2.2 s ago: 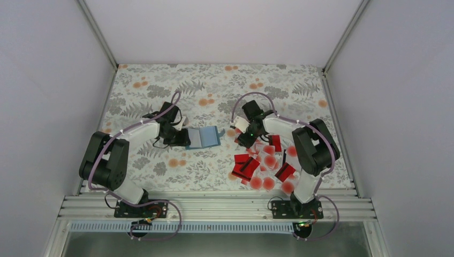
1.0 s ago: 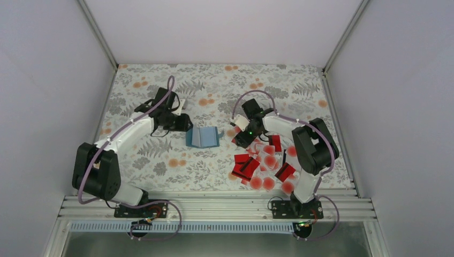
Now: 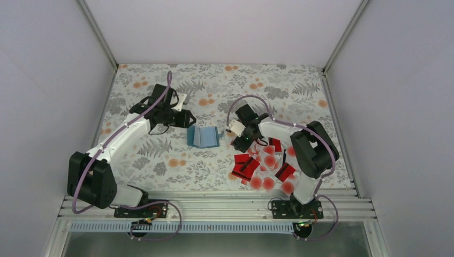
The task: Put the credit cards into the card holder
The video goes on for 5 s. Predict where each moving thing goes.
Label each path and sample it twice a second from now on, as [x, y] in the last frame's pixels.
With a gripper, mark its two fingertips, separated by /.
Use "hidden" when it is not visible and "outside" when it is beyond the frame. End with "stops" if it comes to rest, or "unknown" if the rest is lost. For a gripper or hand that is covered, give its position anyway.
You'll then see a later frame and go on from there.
white card with red circle: [237, 141] [237, 141] [236, 140] [236, 137] [229, 138] [220, 140] [215, 140] stops
robot's left gripper: [189, 120]/[195, 121] [191, 120]/[197, 121] [203, 122]/[209, 124] [207, 117]/[213, 118] [209, 111]/[218, 111] [210, 105]/[224, 102] [197, 111]/[211, 110] [190, 116]/[205, 114] [188, 115]/[203, 114] stops
robot's right gripper: [236, 149]/[244, 138] [236, 149]/[243, 139] [236, 145]/[244, 136] [236, 142]/[245, 135] [234, 131]/[243, 126] [227, 115]/[237, 112] [220, 132]/[233, 126] [212, 154]/[226, 145] [212, 152]/[226, 143] [212, 149]/[222, 143] [216, 146]/[221, 143]

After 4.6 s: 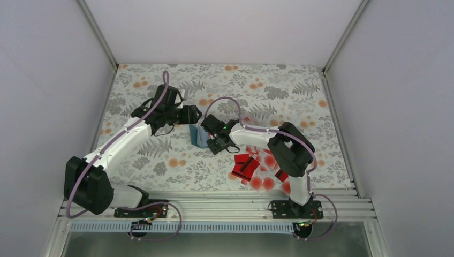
white card with red circle: [213, 139] [215, 138] [219, 136] stops
robot's left gripper: [186, 115]/[201, 114] [185, 115]/[201, 114] [185, 115]/[200, 114] [185, 115]/[200, 113] [185, 114]/[200, 113] [185, 114]/[200, 113] [200, 124]/[214, 122] [207, 131]/[220, 126] [207, 136]/[220, 130] [210, 136]/[222, 131] [214, 134]/[225, 129]
robot's right gripper: [213, 148]/[221, 143] [216, 145]/[221, 142] [221, 141]/[224, 139] [226, 136]/[227, 136] [226, 133]/[227, 132] [225, 133]/[232, 130] [228, 131]/[231, 131] [228, 135]/[230, 135] [227, 137]/[228, 137] stops

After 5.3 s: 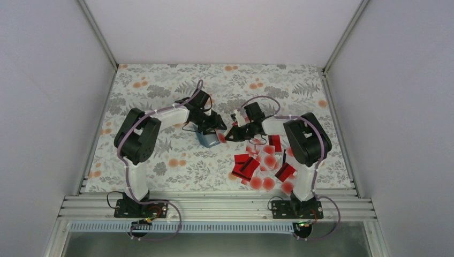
white card with red circle: [220, 136] [222, 135] [221, 136] [221, 136] [217, 126] [201, 123] [197, 127] stops
robot's left gripper: [218, 132]/[226, 128] [221, 134]/[226, 132] [220, 134]/[224, 133] [222, 136]/[223, 136] [222, 127]/[222, 127] [202, 119]/[202, 119] [197, 124]/[197, 124] stops
robot's right gripper: [226, 138]/[226, 138] [226, 138]/[226, 138] [226, 138]/[227, 138] [226, 138]/[227, 138] [226, 136]/[230, 136] [221, 129]/[227, 130] [216, 136]/[223, 138] [214, 137]/[220, 138] [214, 135]/[220, 137] [213, 137]/[219, 140] [212, 138]/[218, 141]

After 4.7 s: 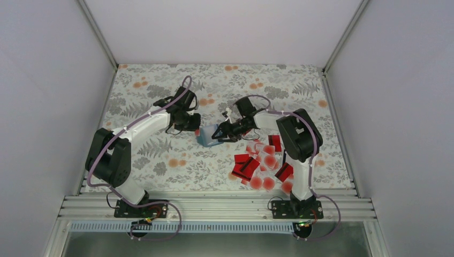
blue card holder: [209, 136] [209, 135] [209, 135] [206, 135] [201, 136] stops
white card with red circle: [196, 131] [194, 128] [191, 125] [182, 121] [177, 122] [176, 122] [178, 127] [181, 131] [184, 130] [187, 132] [190, 135]
robot's left gripper: [197, 127]/[197, 127] [197, 127]/[197, 127] [192, 121]/[192, 121] [182, 117]/[182, 116] [177, 119]/[177, 118] [175, 118]/[175, 118] [178, 124]/[178, 124] [182, 130]/[182, 130] [185, 126]/[185, 126] [186, 128]/[186, 128] [190, 132]/[190, 132]
robot's right gripper: [212, 138]/[218, 141] [209, 136]/[214, 138] [201, 134]/[206, 136] [194, 137]/[198, 138] [188, 138]/[192, 139] [186, 137]/[190, 138] [182, 129]/[187, 130] [186, 125]/[191, 127] [190, 121]/[196, 122] [192, 121]/[197, 123] [207, 122]/[214, 123]

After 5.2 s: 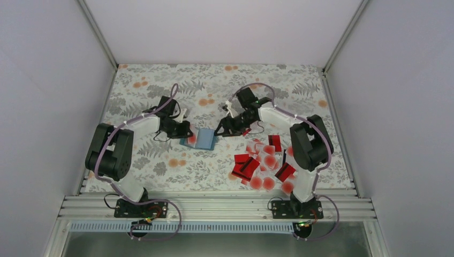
white card with red circle: [192, 137] [194, 137] [196, 137] [198, 138] [199, 139] [199, 139] [199, 140] [199, 140] [200, 140] [196, 142] [194, 143]
robot's left gripper: [192, 135]/[192, 135] [195, 136]/[195, 136] [197, 136]/[197, 136] [198, 137]/[198, 137] [199, 139]/[199, 139] [200, 139]/[200, 139] [199, 139]/[200, 139] [200, 140]/[200, 140] [200, 140]/[201, 140] [198, 141]/[204, 138] [191, 142]/[201, 139]
robot's right gripper: [215, 134]/[223, 135] [214, 138]/[220, 140] [212, 143]/[218, 145] stops

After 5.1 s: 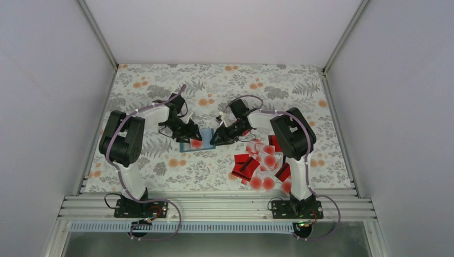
white card with red circle: [194, 143] [195, 142] [196, 142] [198, 142] [200, 141] [202, 140] [204, 139] [204, 137] stops
robot's left gripper: [191, 142]/[201, 139] [192, 140]/[203, 139] [194, 140]/[205, 139] [195, 144]/[207, 140] [196, 143]/[208, 139] [197, 140]/[210, 137] [199, 136]/[213, 136] [200, 132]/[212, 132] stops
robot's right gripper: [211, 144]/[215, 145] [210, 143]/[215, 144] [210, 143]/[215, 144] [210, 143]/[214, 143] [208, 141]/[212, 142] [208, 141]/[212, 142] [216, 140]/[221, 141] [219, 137]/[222, 138] [218, 134]/[221, 135] [218, 133]/[222, 134] [222, 129]/[226, 130]

